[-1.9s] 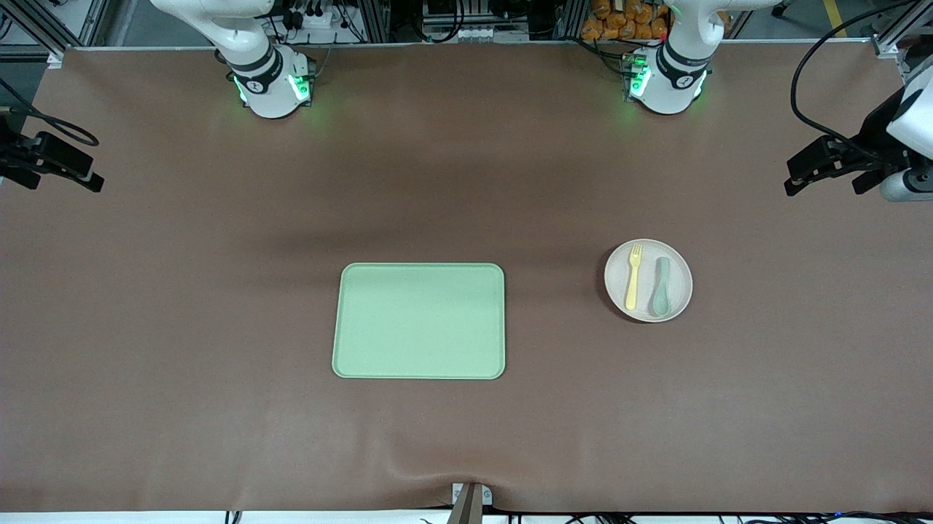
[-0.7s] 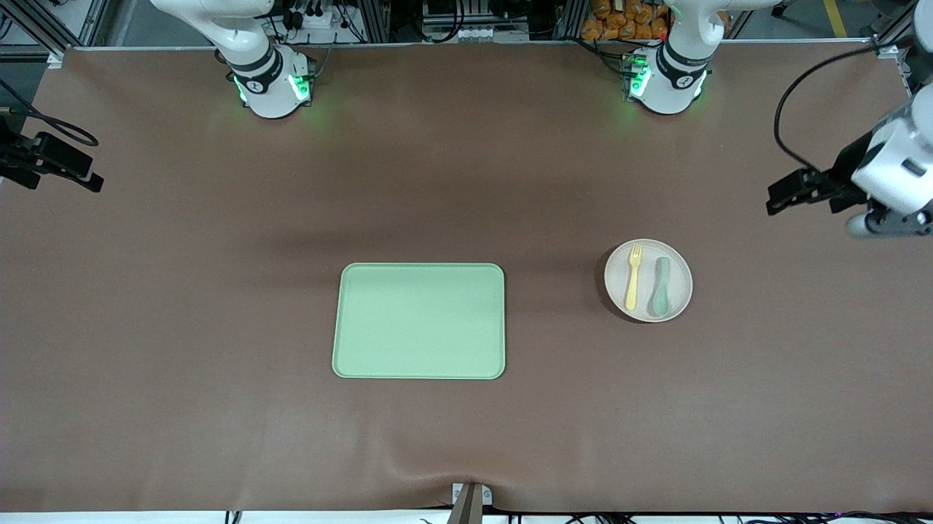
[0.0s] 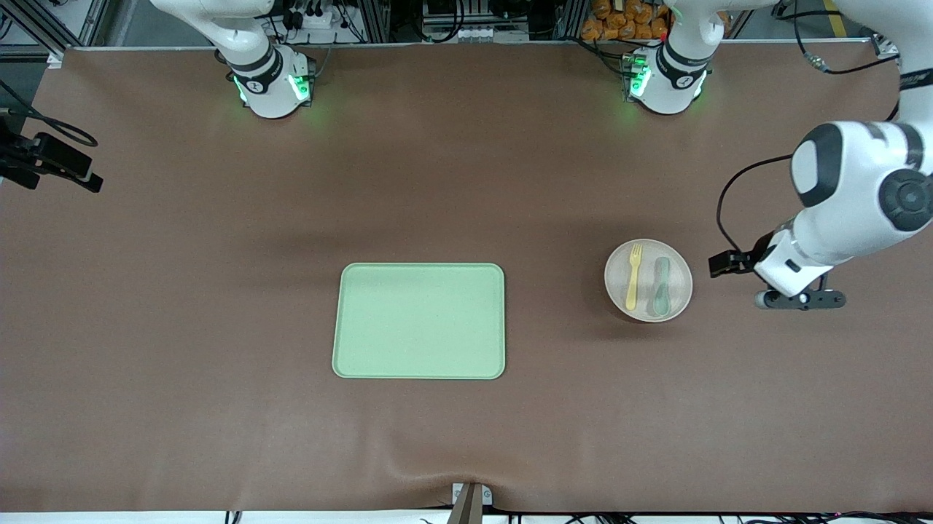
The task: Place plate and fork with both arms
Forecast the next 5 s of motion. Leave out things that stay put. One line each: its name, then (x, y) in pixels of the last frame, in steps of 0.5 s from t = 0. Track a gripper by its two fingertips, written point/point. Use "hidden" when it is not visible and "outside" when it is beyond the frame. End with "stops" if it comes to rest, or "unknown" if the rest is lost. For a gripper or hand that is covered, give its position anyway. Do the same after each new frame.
round beige plate: (649, 281) (649, 281) (649, 281) (649, 281) (649, 281) (647, 283) (647, 286) (640, 292) (610, 294) (567, 291) (526, 292)
yellow fork: (633, 278) (633, 278) (633, 278) (633, 278) (633, 278) (632, 281) (633, 285) (627, 291) (598, 291) (555, 289) (515, 289)
pale green spoon: (662, 287) (662, 287) (662, 287) (662, 287) (662, 287) (662, 289) (662, 292) (655, 299) (627, 303) (584, 301) (543, 300)
robot's left gripper: (712, 274)/(756, 274) (688, 284)/(726, 286) (684, 286)/(708, 288) (683, 286)/(699, 287) (684, 287)/(694, 287) (683, 287)/(688, 287) (685, 288)/(687, 288) (682, 299)/(683, 299) (663, 305)/(665, 306) (609, 299)/(611, 300) (560, 289)/(561, 289)

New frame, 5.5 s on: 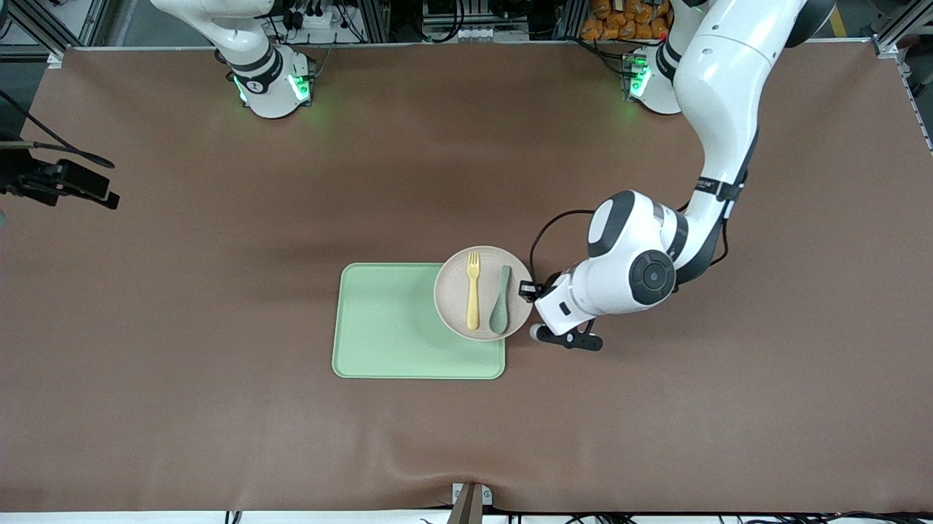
round beige plate: (483, 293) (466, 305) (449, 317) stops
yellow fork: (472, 290) (456, 303) (441, 316) stops
pale green spoon: (500, 300) (483, 310) (467, 320) stops
robot's left gripper: (527, 298)/(529, 298) (494, 304)/(495, 304) (490, 314)/(491, 314) (490, 316)/(492, 316) (484, 315)/(486, 315) (472, 322)/(497, 322) (551, 326)/(596, 326) (668, 310)/(721, 303) (746, 271)/(803, 259) (789, 251)/(847, 241) (783, 242)/(841, 233)
robot's right gripper: (59, 201)/(115, 203) (66, 215)/(120, 219) (72, 224)/(126, 228) (77, 224)/(130, 227) (78, 222)/(131, 226) (108, 239)/(161, 240) (165, 272)/(215, 270) (271, 312)/(319, 307) (354, 324)/(391, 316) (403, 323)/(432, 317) (419, 323)/(440, 319)

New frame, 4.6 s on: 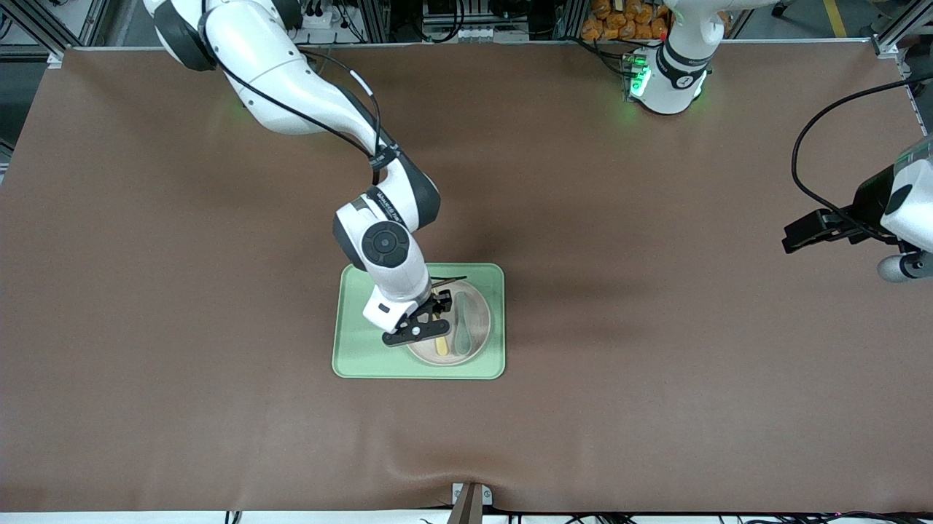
yellow fork: (436, 320) (436, 320) (436, 320) (436, 320) (435, 321) (416, 330) (384, 336) (373, 328) stops
robot's left gripper: (788, 248)/(846, 238) (780, 242)/(838, 233) (785, 233)/(843, 224) (787, 216)/(846, 206) (794, 214)/(853, 204) (791, 214)/(850, 204) (789, 213)/(847, 204) (787, 213)/(845, 204) (774, 214)/(833, 206) stops
robot's right gripper: (409, 322)/(436, 316) (419, 323)/(439, 318) (424, 322)/(442, 317) (425, 321)/(441, 316) (430, 320)/(436, 319) (417, 324)/(423, 323) (370, 334)/(376, 334) (368, 324)/(374, 324) (368, 323)/(377, 323) (341, 323)/(378, 323) (286, 315)/(331, 318)

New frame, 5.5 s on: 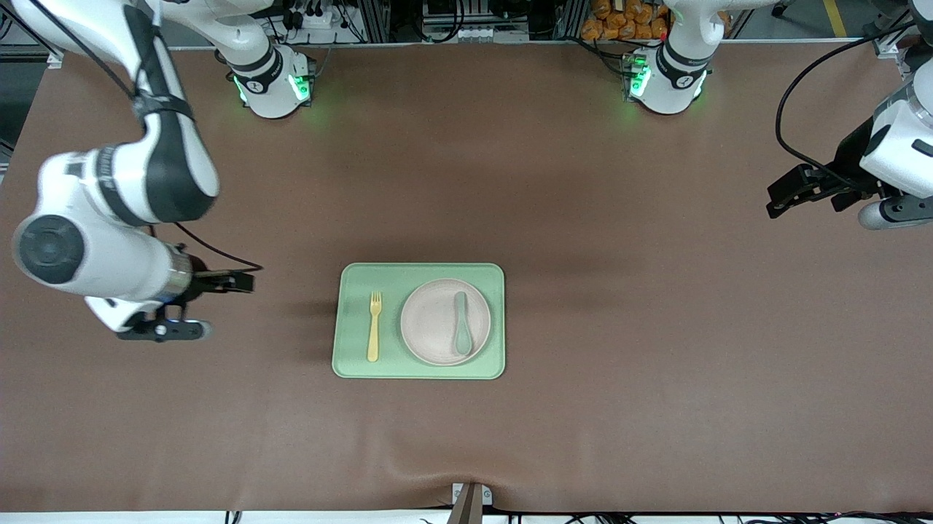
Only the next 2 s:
robot's right gripper: (199, 288)/(248, 288) (119, 253)/(171, 251) (69, 211)/(127, 210) (35, 197)/(98, 192) (29, 181)/(92, 175)

